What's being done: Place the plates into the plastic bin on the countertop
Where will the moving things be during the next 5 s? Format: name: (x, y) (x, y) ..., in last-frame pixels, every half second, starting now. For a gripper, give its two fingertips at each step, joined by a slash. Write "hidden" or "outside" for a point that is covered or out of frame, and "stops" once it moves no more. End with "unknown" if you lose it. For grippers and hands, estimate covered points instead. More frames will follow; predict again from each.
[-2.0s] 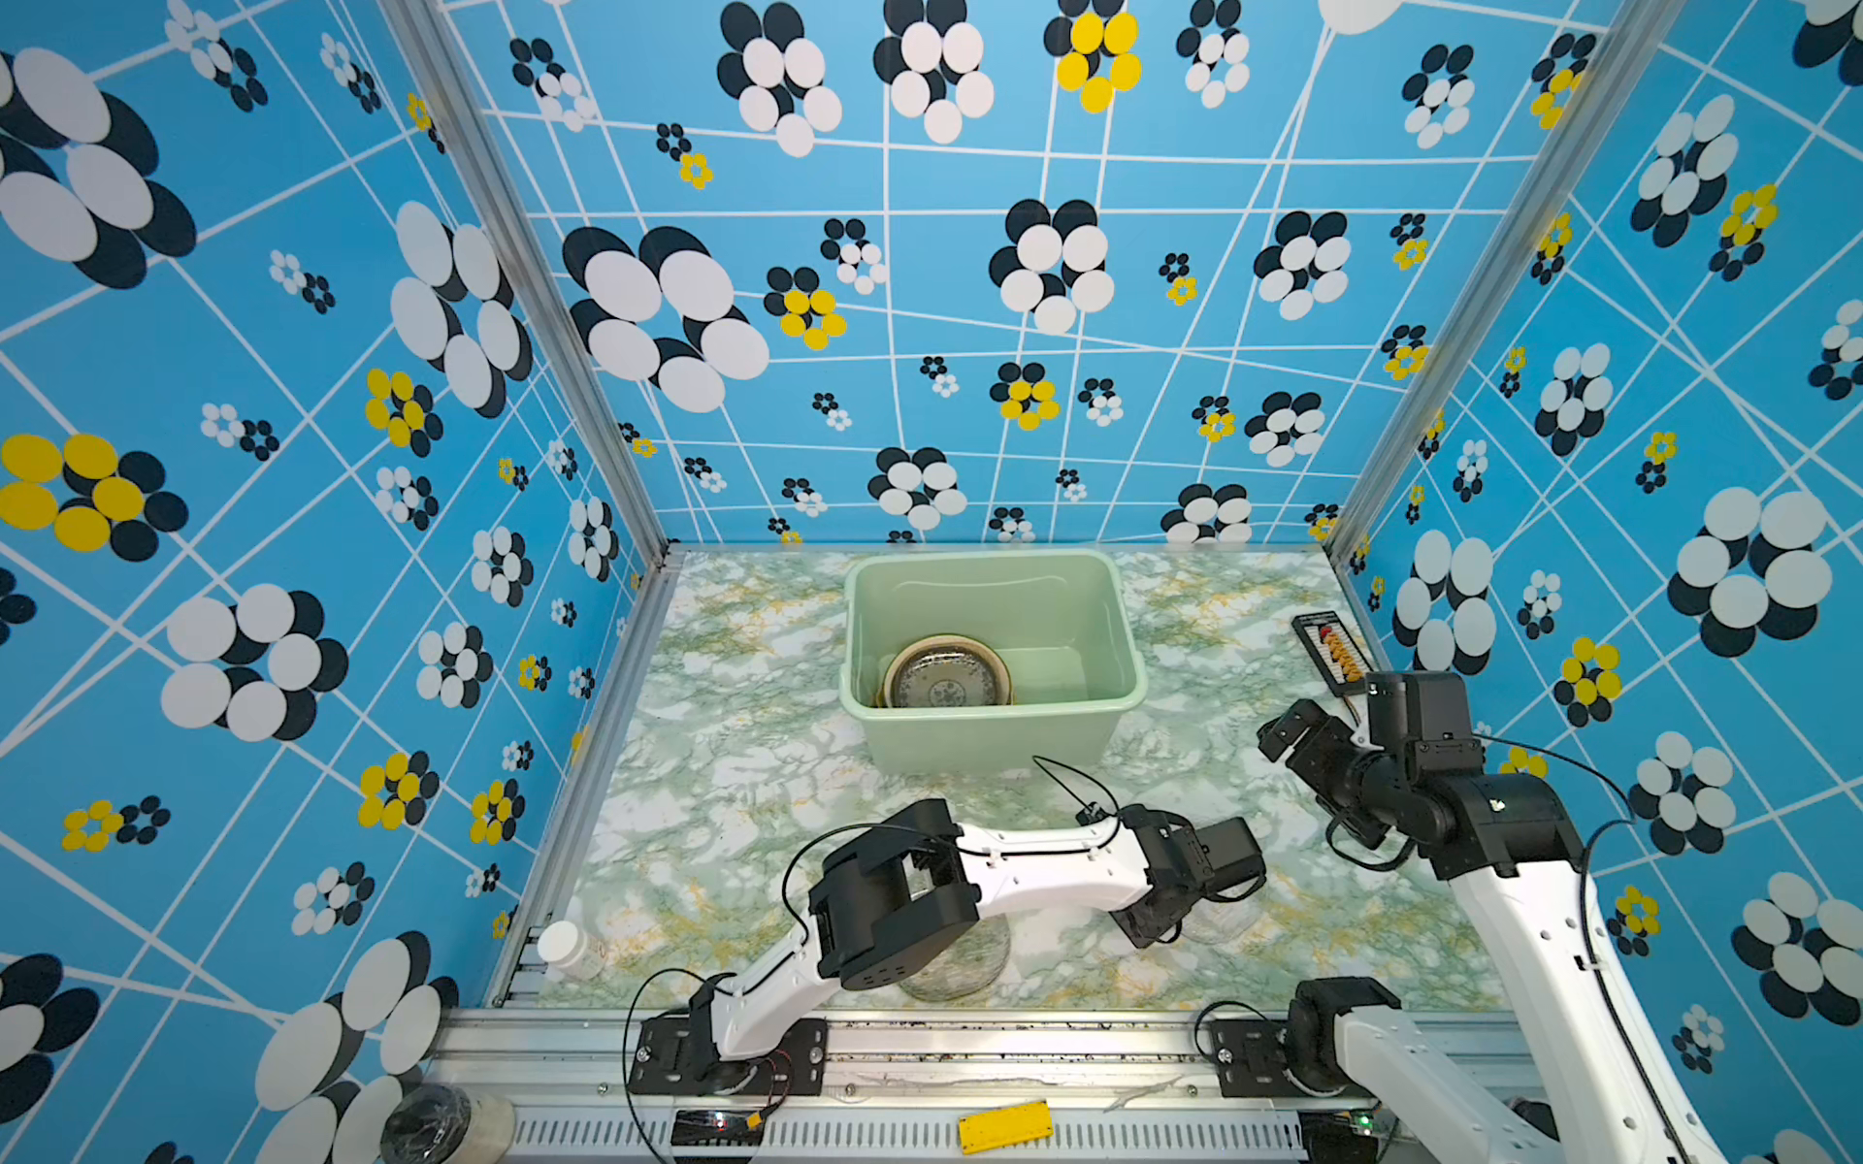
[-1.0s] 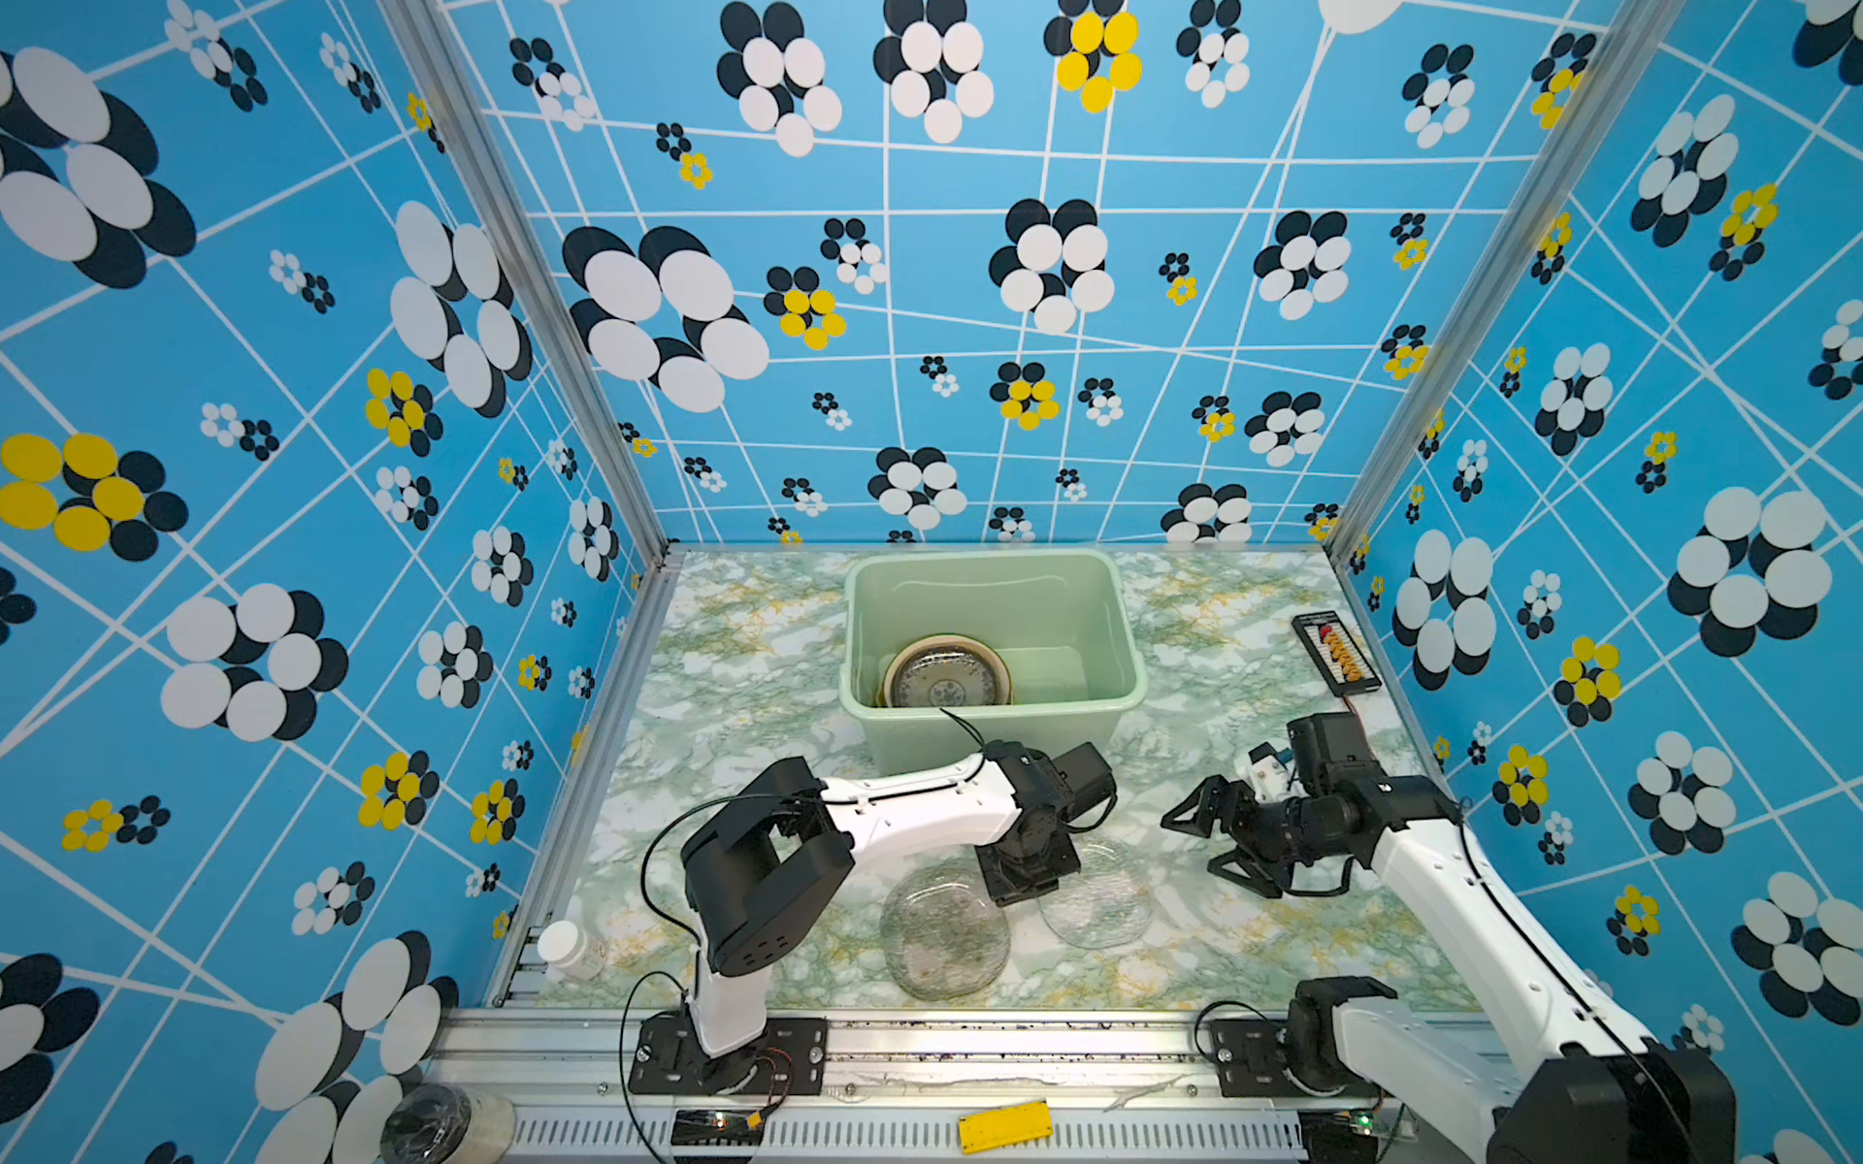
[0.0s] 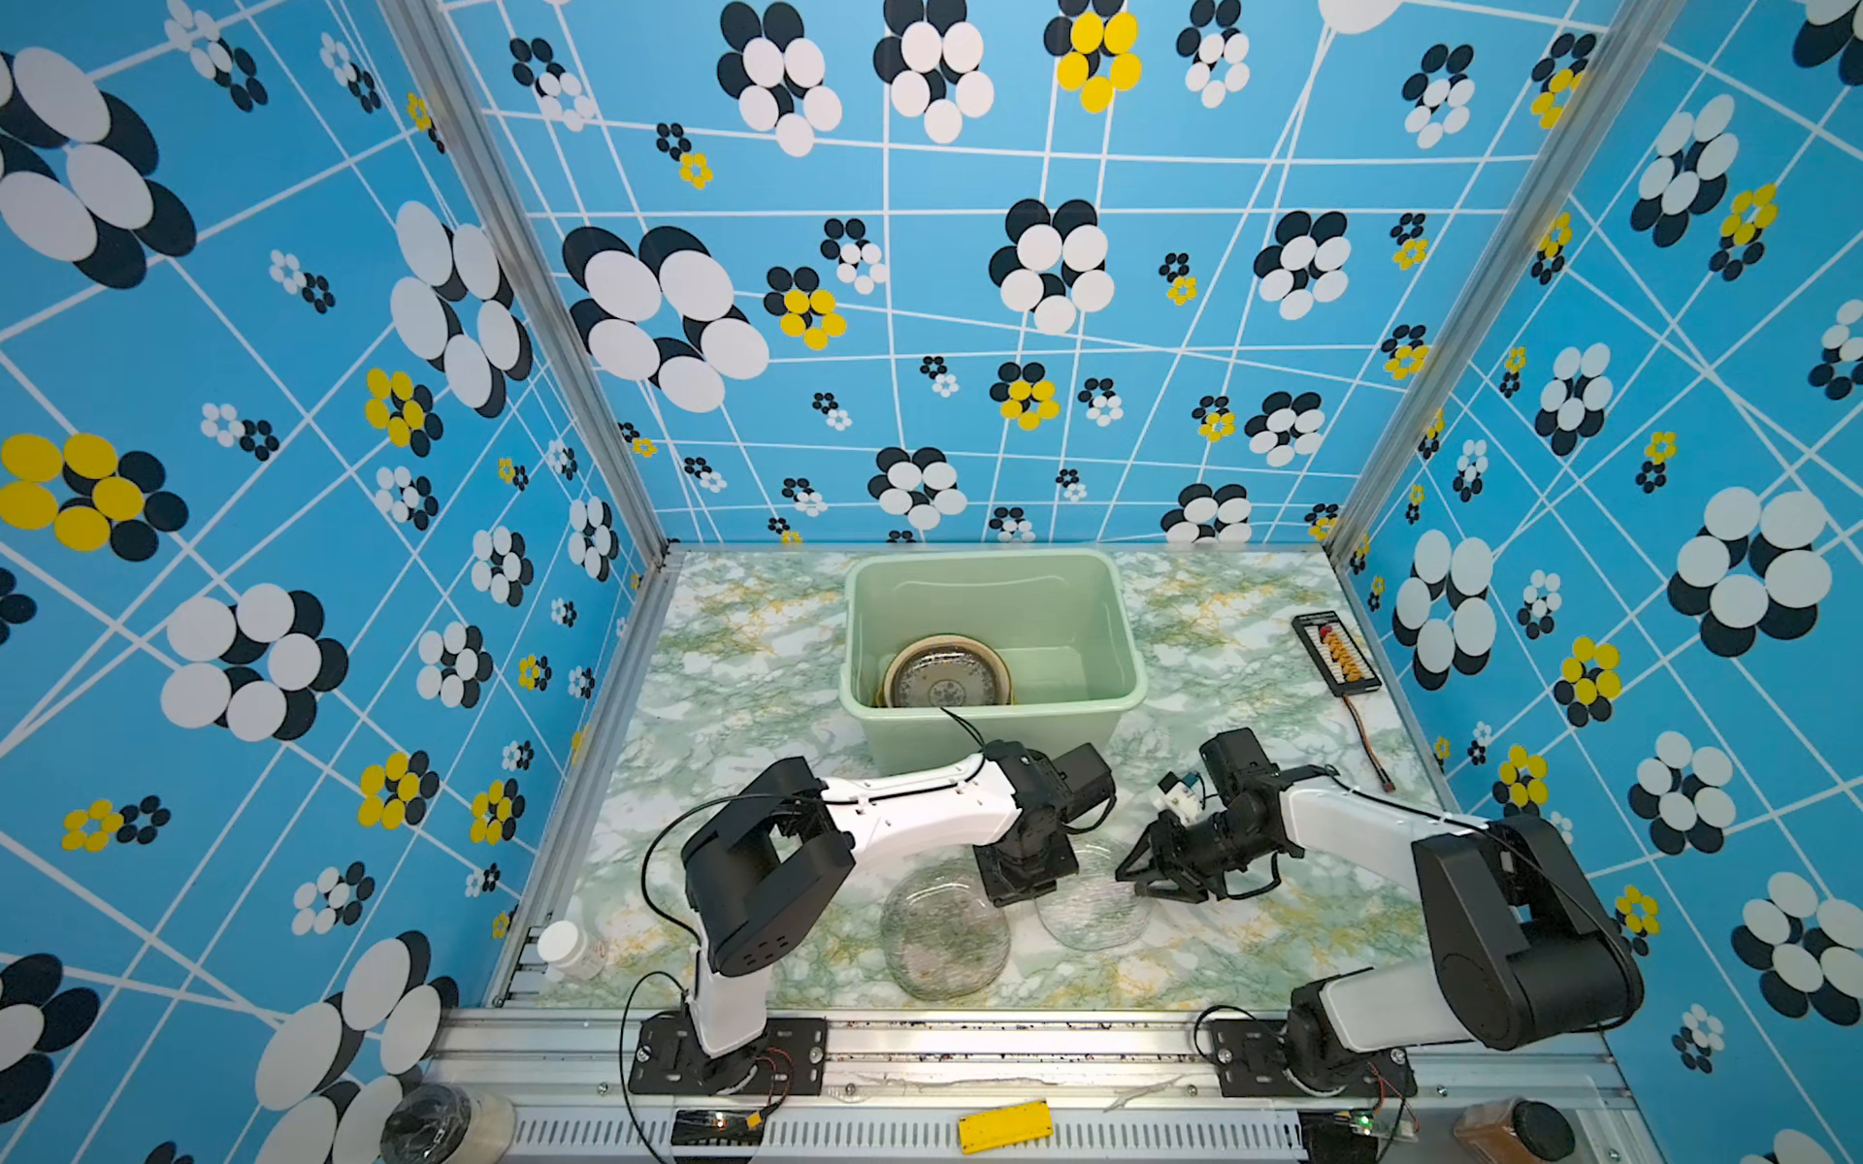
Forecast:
clear glass plate: (1095, 899) (1082, 896) (1079, 895) (1094, 874) (1123, 835) (1118, 708) (1030, 614) (955, 655) (940, 675) stops
robot's left gripper: (1031, 896)/(1035, 895) (1026, 898)/(1029, 897) (1014, 904)/(1017, 903) (1021, 889)/(1050, 879) (1000, 826)/(1058, 812) (861, 724)/(923, 712) (810, 723)/(881, 700) (790, 729)/(863, 704) (783, 725)/(857, 698) (781, 720)/(854, 692) (784, 740)/(856, 708)
robot's right gripper: (1116, 878)/(1135, 892) (1119, 866)/(1130, 874) (1115, 888)/(1117, 889) (1139, 877)/(1140, 877) (1183, 850)/(1184, 850) (1192, 727)/(1194, 728) (1087, 619)/(1089, 620) (1005, 649)/(1006, 649) (989, 668)/(990, 668) (977, 676)/(985, 678) (953, 655)/(1009, 669)

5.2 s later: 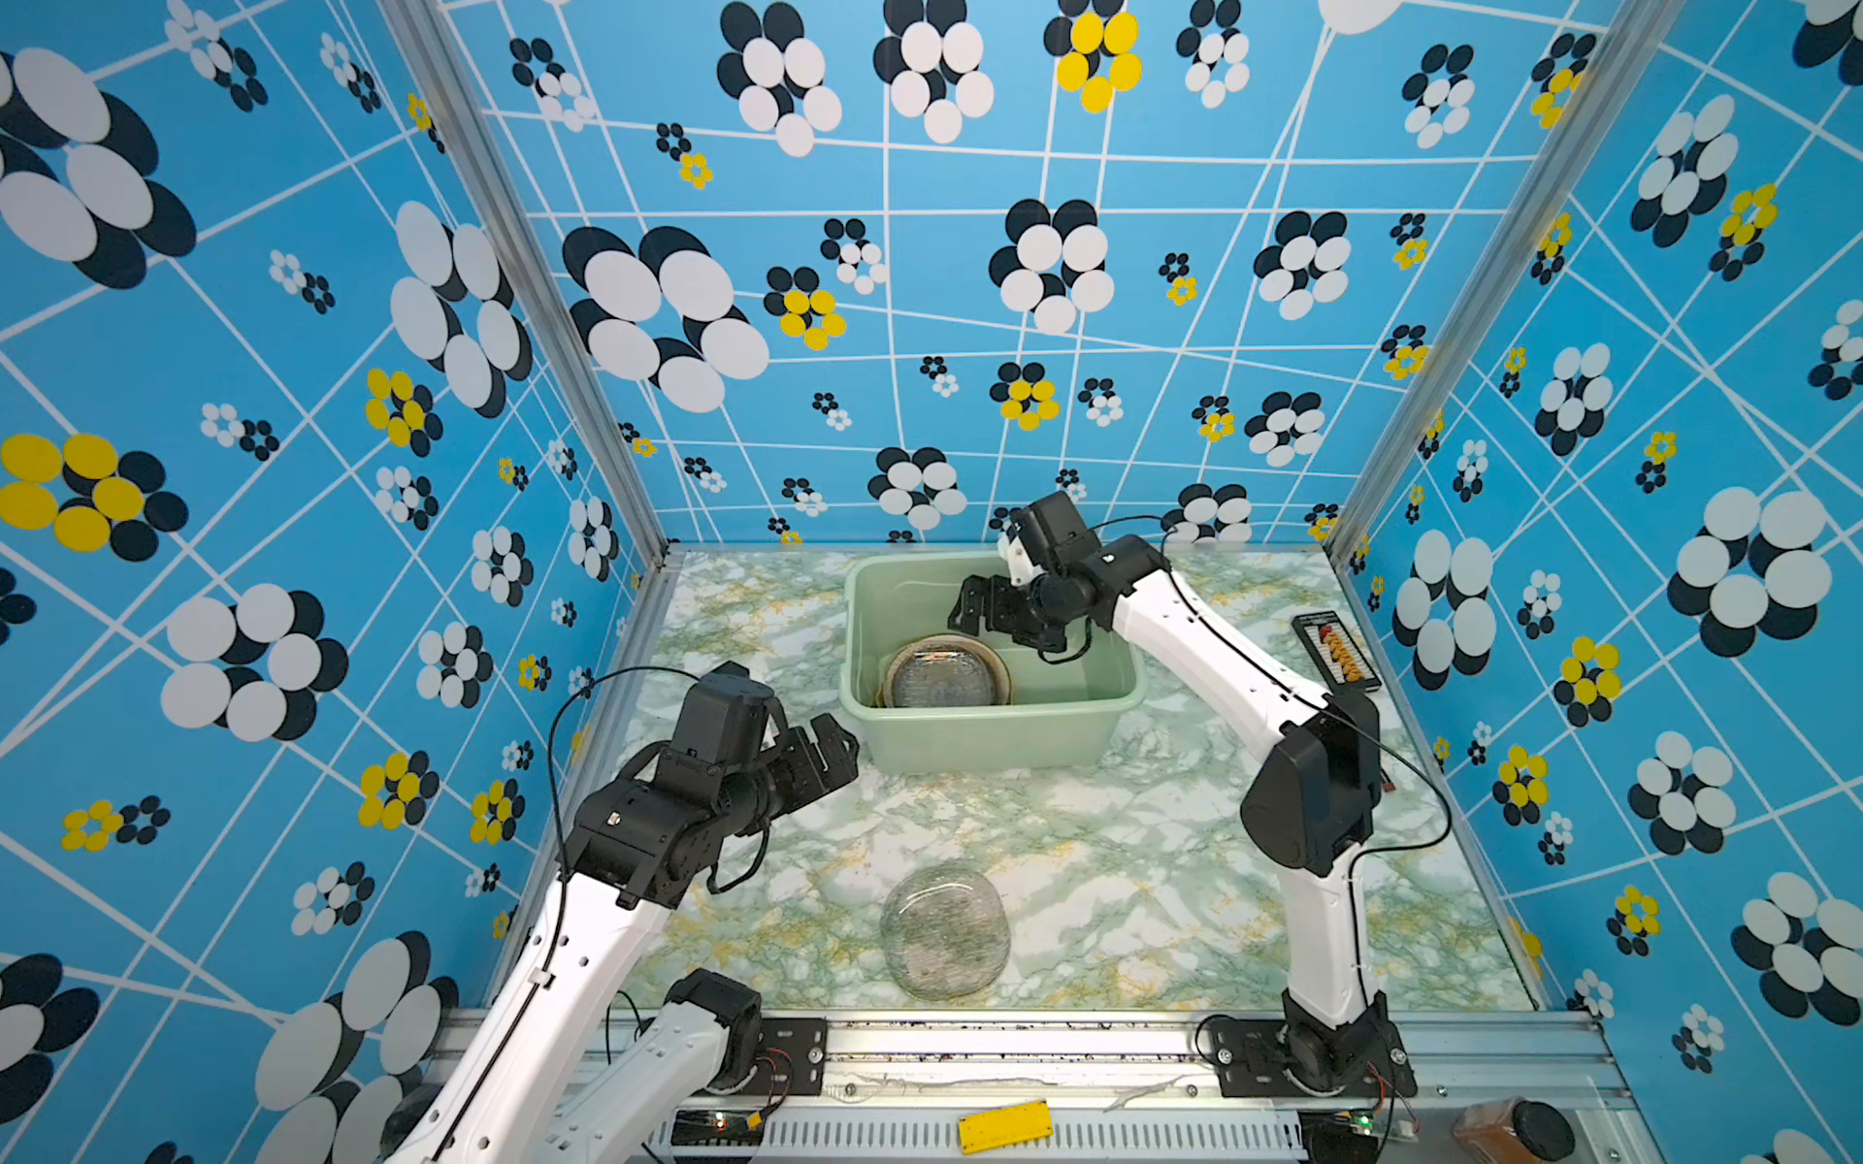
smoky gray glass plate: (946, 934) (946, 934) (946, 934) (946, 934) (946, 934) (945, 936) (942, 938) (942, 922) (979, 888) (1045, 732) (996, 647)
robot's left gripper: (784, 781)/(856, 743) (807, 869)/(877, 825) (821, 936)/(884, 883) (838, 959)/(907, 918) (846, 963)/(910, 920) (873, 955)/(931, 912) (886, 952)/(939, 906) (889, 950)/(942, 903) (900, 882)/(954, 847) (818, 728)/(887, 720) (756, 690)/(845, 696)
robot's right gripper: (951, 624)/(1011, 637) (1016, 668)/(1074, 679) (1027, 861)/(1080, 878) (1004, 873)/(1053, 899) (997, 891)/(1049, 917) (946, 902)/(990, 922) (950, 911)/(982, 925) (960, 912)/(967, 915) (1005, 882)/(1012, 884) (1095, 734)/(1102, 735) (1025, 630)/(1032, 631)

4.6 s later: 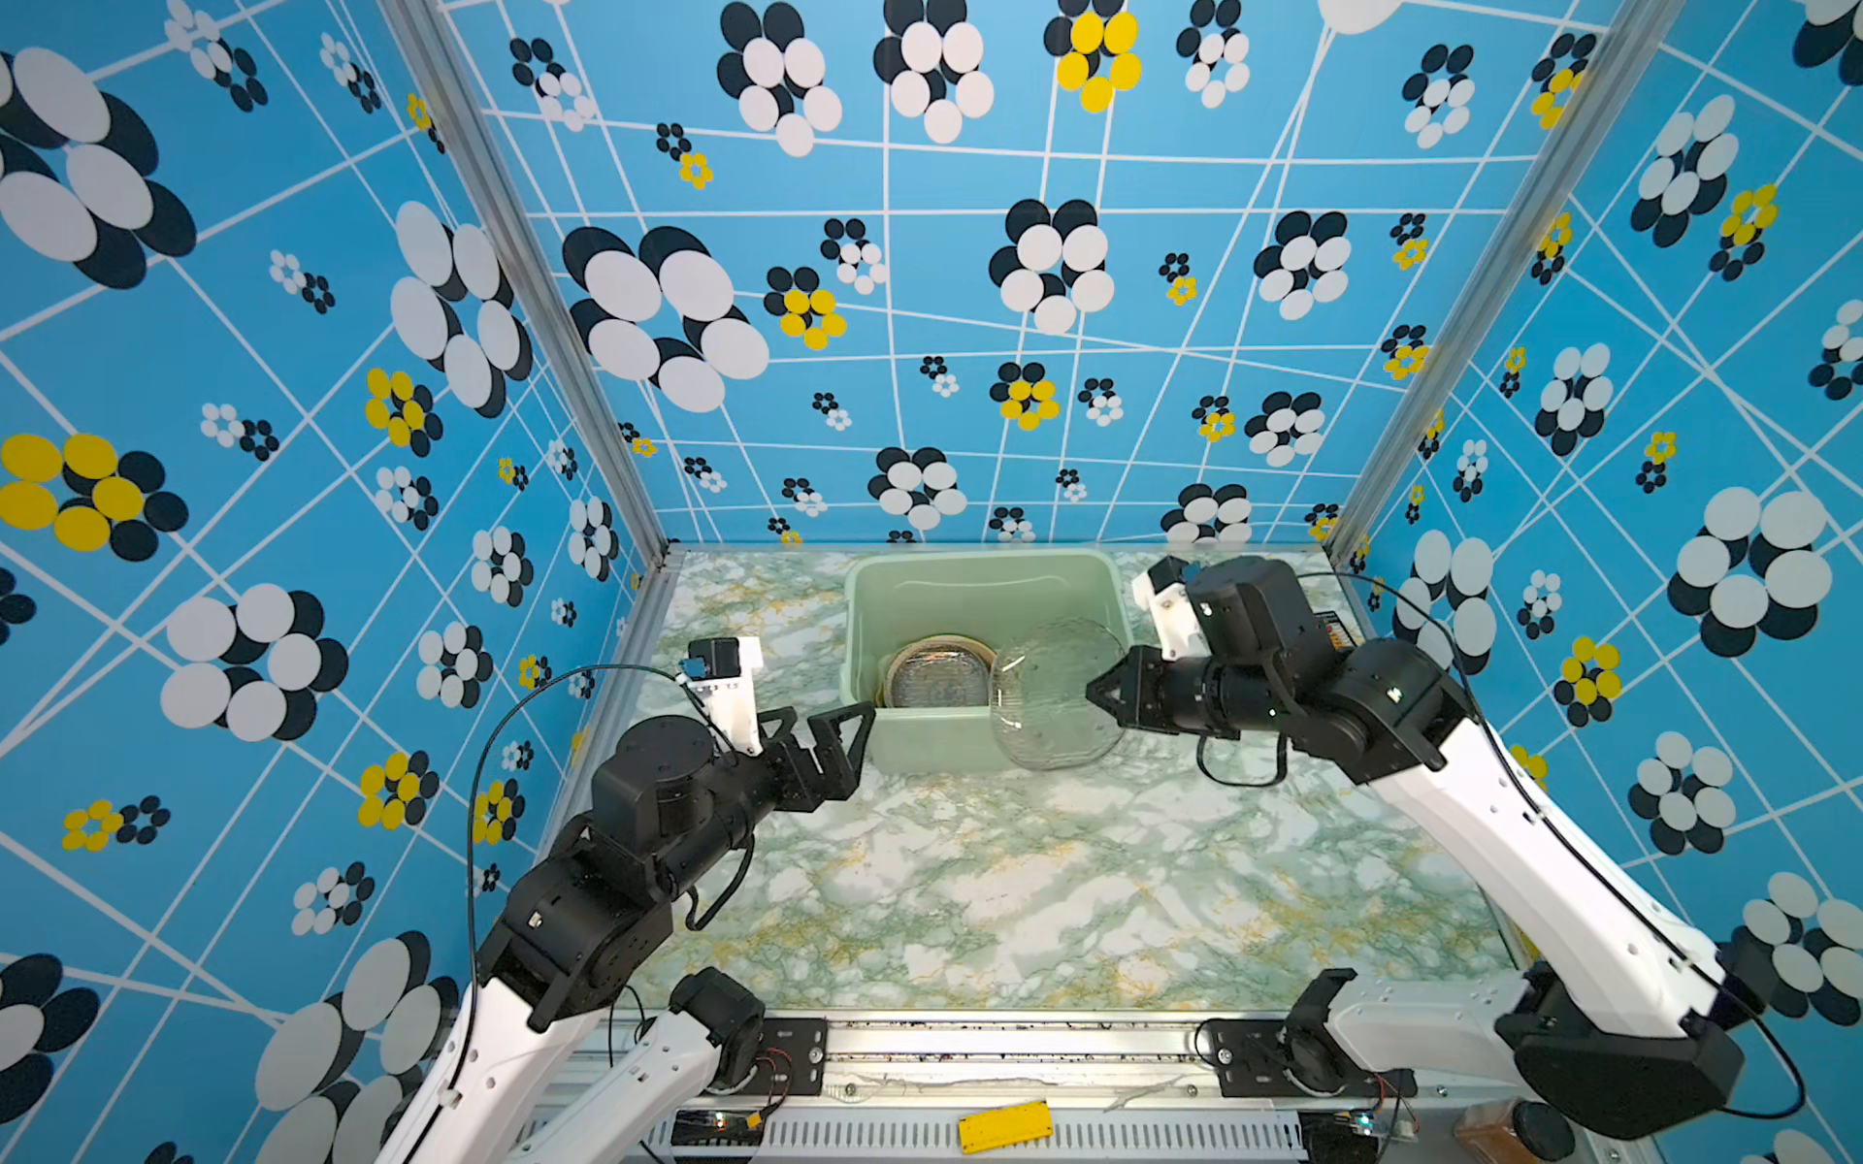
smoky gray glass plate: (1057, 695) (981, 634) (969, 649) (958, 663) (946, 678) stops
robot's left gripper: (798, 712)/(873, 708) (753, 688)/(843, 695) (763, 692)/(850, 697) (759, 691)/(846, 692) (755, 691)/(842, 692) (749, 697)/(836, 697) (716, 681)/(810, 681) (656, 673)/(756, 660) (668, 781)/(742, 752) (719, 718)/(787, 705) (740, 701)/(809, 697)
robot's right gripper: (1089, 693)/(1096, 694) (1009, 631)/(1015, 632) (965, 642)/(971, 644) (959, 655)/(967, 657) (952, 660)/(974, 667) (941, 654)/(996, 668) (957, 609)/(1023, 613) (1180, 549)/(1264, 556) (1254, 733)/(1334, 752) (1219, 712)/(1292, 721) (1213, 701)/(1284, 708)

